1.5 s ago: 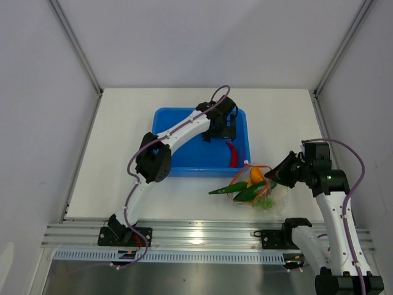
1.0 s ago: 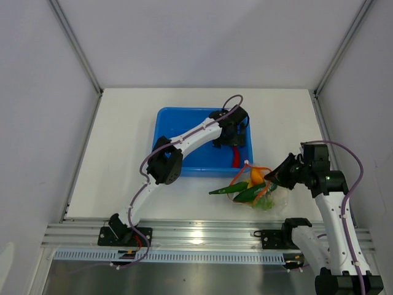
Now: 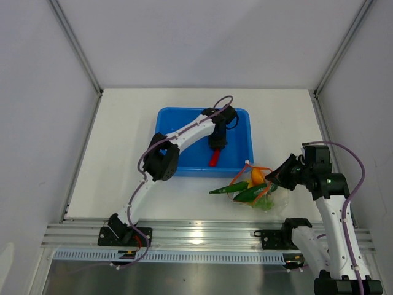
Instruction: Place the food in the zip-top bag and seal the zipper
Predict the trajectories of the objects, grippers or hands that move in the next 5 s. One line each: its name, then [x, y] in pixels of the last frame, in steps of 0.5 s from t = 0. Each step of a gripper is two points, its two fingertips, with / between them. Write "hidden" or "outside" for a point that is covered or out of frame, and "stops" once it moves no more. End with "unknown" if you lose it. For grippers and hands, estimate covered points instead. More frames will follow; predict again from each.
red chili pepper: [216, 154] [213, 154] [211, 154] [217, 164] [223, 176] [224, 187] [228, 190] [239, 197] [246, 192] [246, 188] [246, 186]
clear zip-top bag with orange zipper: [258, 189] [258, 188] [258, 188] [259, 187] [259, 187] [259, 187] [259, 189] [262, 193] stops
green chili pepper: [229, 189] [229, 188] [229, 187] [229, 187] [229, 186] [230, 187] [230, 188] [227, 192] [229, 188] [232, 182] [232, 180]
orange mango: [257, 176] [257, 176] [257, 175] [257, 175] [257, 175] [257, 175] [257, 176] [259, 180] [261, 183] stops
robot's left gripper: [216, 151]/[219, 151] [209, 147]/[212, 147] [215, 145]/[218, 146] [227, 159]/[228, 160] [231, 177]/[232, 178] [233, 187]/[234, 188] [238, 190]/[240, 191] [249, 198]/[251, 198] [260, 190]/[262, 191] [254, 185]/[265, 189] [247, 166]/[262, 176]
robot's right gripper: [266, 177]/[266, 177] [266, 175]/[266, 175] [265, 173]/[265, 173] [265, 169]/[265, 169] [265, 169]/[265, 169] [265, 172]/[265, 172] [265, 175]/[265, 175] [266, 180]/[266, 180] [267, 185]/[267, 185] stops

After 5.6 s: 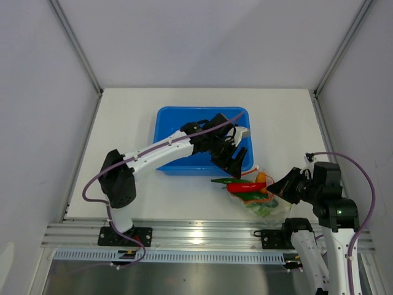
red chili pepper: [245, 187] [245, 187] [245, 187] [245, 188] [245, 188] [246, 179] [245, 183] [246, 185] [248, 185] [251, 184] [247, 194]
clear zip-top bag with orange zipper: [260, 194] [260, 194] [260, 194] [260, 194] [260, 194] [255, 190] [255, 191] [255, 193] [251, 190] [246, 187] [236, 196]
green chili pepper: [232, 181] [232, 181] [232, 181] [232, 182] [232, 183] [230, 179] [231, 181] [231, 184] [231, 185] [230, 186] [224, 194]
dark green cucumber: [251, 195] [251, 195] [251, 195] [250, 195] [250, 194] [246, 188] [245, 193] [247, 195] [245, 195] [244, 196] [237, 204]
orange mango: [261, 183] [261, 183] [261, 183] [261, 183] [261, 183] [257, 177] [255, 180] [256, 181] [251, 180] [245, 179] [234, 186]
robot's left gripper: [228, 170]/[240, 177] [236, 171]/[244, 177] [239, 173]/[247, 179] [241, 174]/[247, 178] [243, 176]/[243, 176] [243, 166]/[243, 166] [234, 170]/[237, 172] [232, 172]/[238, 176] [235, 177]/[235, 177] [235, 174]/[235, 174] [247, 173]/[247, 173]
robot's right gripper: [268, 188]/[268, 188] [268, 188]/[268, 188] [268, 188]/[268, 188] [268, 187]/[268, 187] [269, 186]/[269, 186] [268, 176]/[268, 176] [268, 185]/[268, 185] [267, 185]/[267, 185] [267, 185]/[267, 185] [266, 182]/[266, 182] [258, 185]/[258, 185]

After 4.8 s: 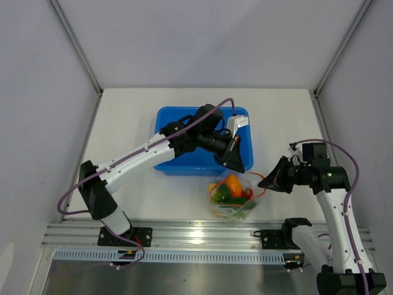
red chili pepper: [247, 194] [246, 196] [249, 192] [251, 191] [252, 192] [256, 188] [254, 198] [249, 200] [263, 188] [263, 188] [258, 189]
clear zip-top bag with orange zipper: [236, 195] [236, 197] [238, 196] [240, 196] [242, 197] [245, 194] [239, 200] [237, 201] [254, 194] [258, 200] [252, 199]
green chili pepper: [223, 192] [225, 198] [229, 202] [231, 204] [232, 206] [240, 199] [237, 203] [236, 210] [258, 203] [258, 207] [248, 207]
dark green cucumber: [236, 203] [237, 206] [243, 206] [246, 207] [247, 208] [254, 204] [249, 210] [246, 213] [263, 202] [262, 206] [252, 206]
orange mango: [234, 186] [235, 188] [237, 188] [238, 190] [239, 191] [244, 187] [243, 191] [237, 194] [251, 183] [251, 189] [245, 191]
robot's left gripper: [244, 171]/[244, 171] [221, 180]/[232, 186] [205, 162]/[217, 170] [211, 194]/[219, 195] [219, 206]/[225, 206] [238, 200]/[238, 200] [229, 204]/[229, 204] [231, 191]/[231, 191] [235, 187]/[235, 187] [227, 199]/[227, 199] [232, 208]/[240, 212]
robot's right gripper: [259, 184]/[259, 184] [258, 187]/[258, 187] [258, 178]/[258, 178] [259, 177]/[259, 177] [259, 180]/[259, 180] [263, 178]/[263, 178] [260, 188]/[260, 188] [262, 176]/[262, 176] [265, 169]/[265, 169] [260, 185]/[260, 185] [261, 178]/[261, 178]

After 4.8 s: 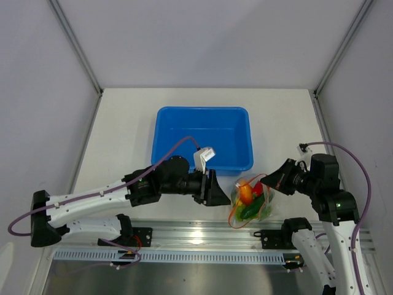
red chili pepper: [258, 189] [257, 188] [257, 188] [255, 191] [252, 195] [255, 195] [258, 193] stops
green chili pepper: [249, 208] [247, 205] [246, 206] [246, 206] [245, 206] [246, 206] [243, 208] [239, 210] stops
robot's left gripper: [224, 199]/[231, 202] [232, 213]/[240, 216] [224, 202]/[235, 207] [233, 206]/[233, 206] [232, 188]/[232, 188] [241, 189]/[241, 189] [243, 186]/[243, 186] [235, 184]/[245, 185] [220, 189]/[239, 193] [226, 190]/[249, 196] [213, 192]/[237, 197]
robot's right gripper: [261, 179]/[261, 179] [261, 177]/[261, 177] [261, 178]/[261, 178] [261, 178]/[261, 178] [258, 186]/[258, 186] [248, 187]/[248, 187] [246, 179]/[255, 182] [246, 174]/[254, 177] [247, 174]/[254, 177] [254, 166]/[262, 169] [261, 165]/[269, 169]

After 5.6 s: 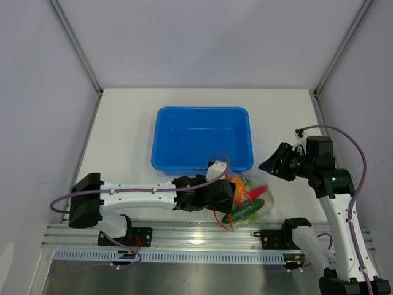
red chili pepper: [255, 193] [254, 194] [254, 194] [255, 194] [255, 194] [251, 195] [240, 201] [237, 223] [228, 224] [230, 230] [229, 232]
clear zip-top bag with orange zipper: [246, 201] [247, 202] [247, 203] [246, 202] [245, 202] [239, 201] [228, 207] [221, 219] [213, 223] stops
green chili pepper: [238, 213] [238, 213] [238, 214] [238, 215] [238, 215] [233, 214] [223, 219] [209, 232] [202, 237] [199, 239] [196, 237]
dark green cucumber: [244, 211] [244, 211] [245, 212] [244, 213] [243, 213] [239, 213] [229, 219] [218, 235] [208, 241] [207, 244] [203, 243]
orange mango: [238, 190] [238, 191] [238, 191] [238, 191] [238, 191] [236, 190] [230, 194] [227, 208] [218, 212] [220, 214] [219, 215]
robot's left gripper: [208, 198]/[230, 204] [230, 199]/[240, 202] [231, 200]/[239, 202] [222, 199]/[233, 202] [228, 199]/[233, 200] [230, 196]/[230, 196] [223, 192]/[223, 192] [218, 209]/[218, 209] [213, 215]/[213, 215] [212, 216]/[212, 216] [208, 217]/[208, 217]
robot's right gripper: [260, 166]/[267, 170] [260, 166]/[267, 170] [259, 168]/[266, 172] [259, 168]/[266, 172] [258, 169]/[265, 173] [257, 170]/[265, 173] [251, 169]/[257, 171] [235, 168]/[240, 164] [228, 185]/[225, 176] [221, 186]/[219, 180] [217, 201]/[215, 199]

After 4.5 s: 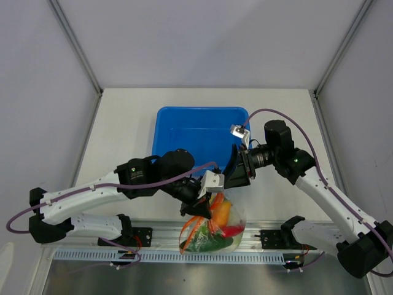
red chili pepper: [230, 230] [229, 232] [229, 226] [223, 231] [221, 223] [215, 225] [211, 228] [210, 228] [210, 229] [213, 231] [215, 233]
clear zip-top bag with orange zipper: [213, 225] [212, 225] [217, 214] [214, 216] [214, 210] [209, 213] [204, 216] [203, 216] [204, 216] [210, 218] [216, 220]
green chili pepper: [199, 239] [195, 237] [196, 224] [189, 220] [189, 211] [186, 213] [182, 216] [180, 216] [181, 215] [185, 214] [189, 212]
dark green cucumber: [207, 244] [203, 242] [201, 227] [195, 225] [194, 215] [189, 218] [185, 221] [183, 220] [184, 220] [190, 219] [195, 218]
orange mango: [220, 214] [218, 215] [219, 210] [216, 213] [217, 206] [211, 209] [207, 211] [205, 210] [206, 211] [209, 212] [212, 213]
robot's left gripper: [211, 216]/[211, 216] [208, 217]/[208, 217] [205, 207]/[205, 224] [211, 184]/[215, 210] [218, 187]/[225, 209] [219, 199]/[219, 199] [215, 201]/[215, 201] [213, 201]/[213, 201] [208, 188]/[214, 202] [207, 178]/[213, 189] [213, 181]/[216, 194]
robot's right gripper: [221, 186]/[219, 180] [216, 201]/[215, 200] [215, 198]/[215, 198] [213, 196]/[213, 196] [212, 188]/[212, 188] [213, 188]/[214, 188] [216, 189]/[219, 186] [215, 189]/[216, 187] [216, 191]/[216, 191] [214, 199]/[214, 199] [214, 200]/[214, 200]

